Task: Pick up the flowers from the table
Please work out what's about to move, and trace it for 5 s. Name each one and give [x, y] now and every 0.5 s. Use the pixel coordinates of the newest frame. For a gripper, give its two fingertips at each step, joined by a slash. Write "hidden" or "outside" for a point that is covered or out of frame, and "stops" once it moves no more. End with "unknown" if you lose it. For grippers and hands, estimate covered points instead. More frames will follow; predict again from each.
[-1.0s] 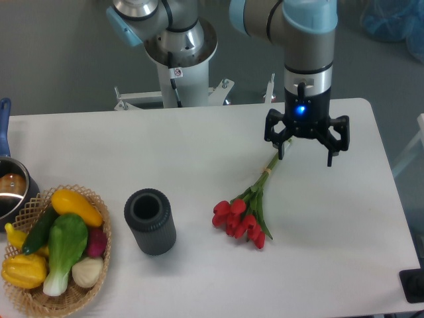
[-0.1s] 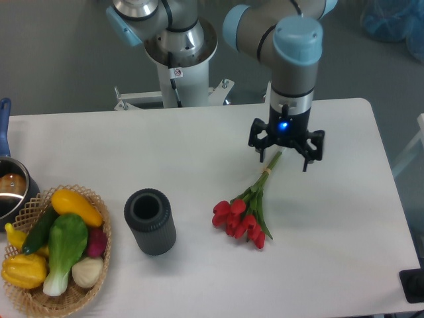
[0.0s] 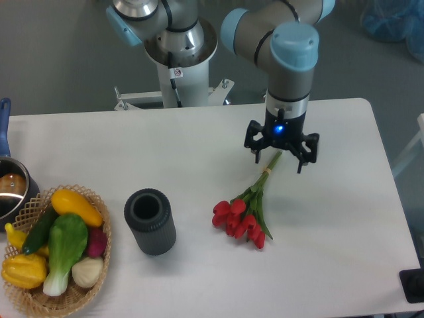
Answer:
gripper: [296, 170]/[258, 161] [280, 180]/[246, 168] [277, 184]/[244, 172] [281, 182]/[248, 171] [274, 190]/[242, 177] [274, 178]/[246, 161] [270, 180]/[242, 163] [273, 182]/[244, 166] [276, 182]/[247, 166] [275, 183]/[247, 169] [270, 183]/[252, 174]

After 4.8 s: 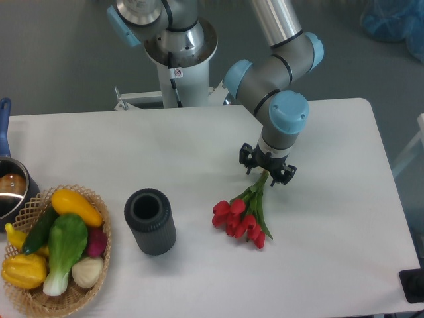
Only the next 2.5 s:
red tulip bouquet: [250, 204] [248, 204] [252, 206] [263, 213] [273, 225] [283, 237]
gripper: [272, 183]/[250, 172] [266, 182]/[257, 177] [263, 180]/[260, 179] [277, 184]/[273, 183] [293, 197]/[289, 195] [299, 213]/[294, 212]

